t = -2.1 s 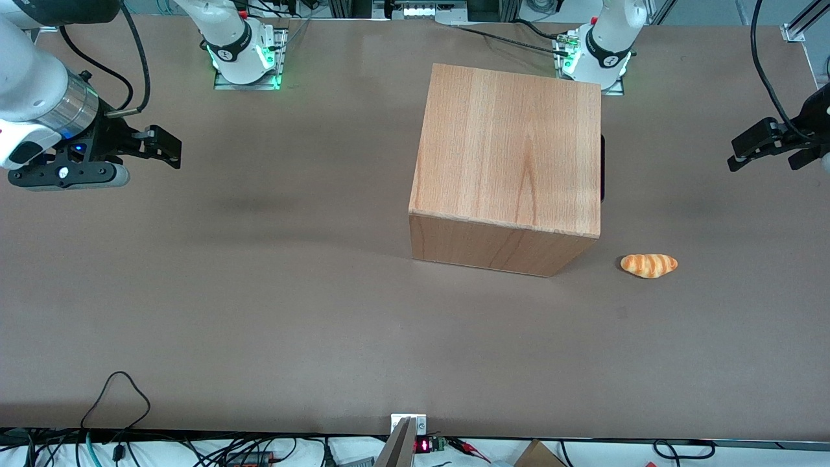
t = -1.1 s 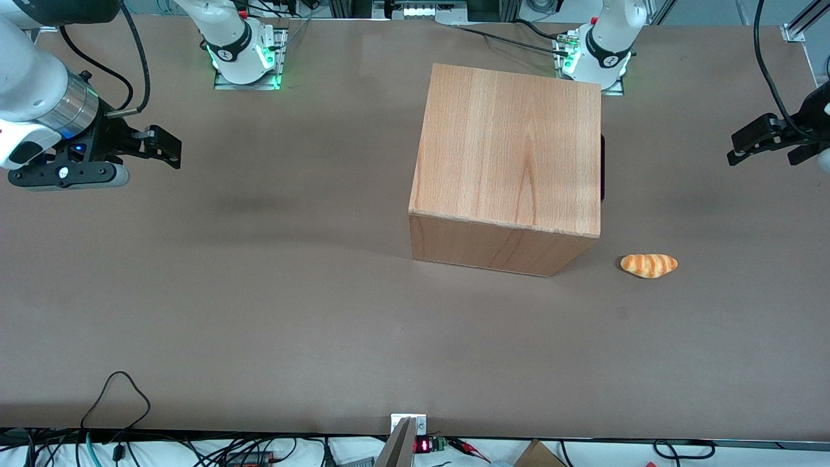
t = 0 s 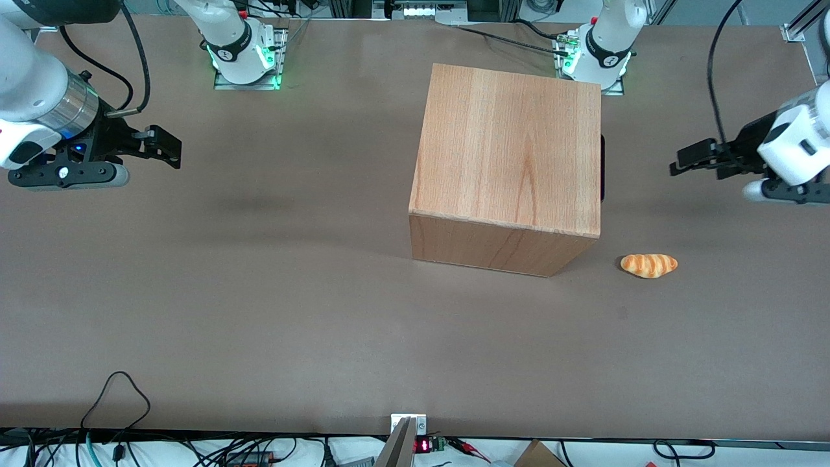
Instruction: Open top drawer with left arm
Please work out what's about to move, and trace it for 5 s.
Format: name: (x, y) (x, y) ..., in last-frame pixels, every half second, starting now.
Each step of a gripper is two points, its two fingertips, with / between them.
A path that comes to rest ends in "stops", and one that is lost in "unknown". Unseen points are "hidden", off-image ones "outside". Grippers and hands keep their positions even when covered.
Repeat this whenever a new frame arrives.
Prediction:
wooden top drawer with black handle: (541, 175) (541, 175) (541, 175) (541, 175) (541, 175) (541, 175) (545, 175) (561, 176) (581, 179) (597, 180) (616, 182)
right gripper: (670, 170)/(678, 154) (650, 175)/(657, 161) (629, 180)/(635, 167) (609, 185)/(614, 174) (602, 187)/(606, 175) (600, 187)/(603, 177) (604, 188)/(606, 180) (619, 189)/(622, 184) (641, 192)/(644, 187) (659, 193)/(662, 189) (681, 196)/(683, 192)

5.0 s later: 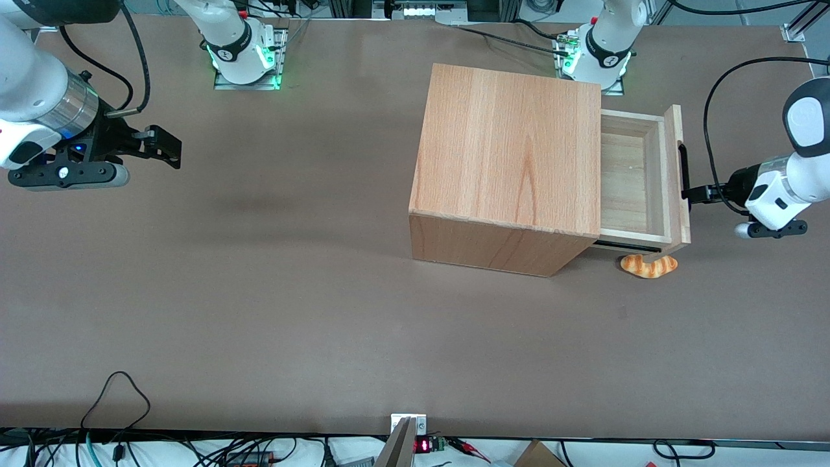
wooden top drawer with black handle: (617, 182) (629, 183) (642, 183) stops
right gripper: (682, 196)/(685, 192) (695, 197)/(698, 193) (711, 199)/(713, 196) (724, 201)/(725, 197) (738, 199)/(741, 190) (742, 191)/(748, 176) (741, 181)/(748, 162) (736, 171)/(742, 149) (736, 168)/(741, 144) (728, 169)/(733, 145) (720, 170)/(724, 146)

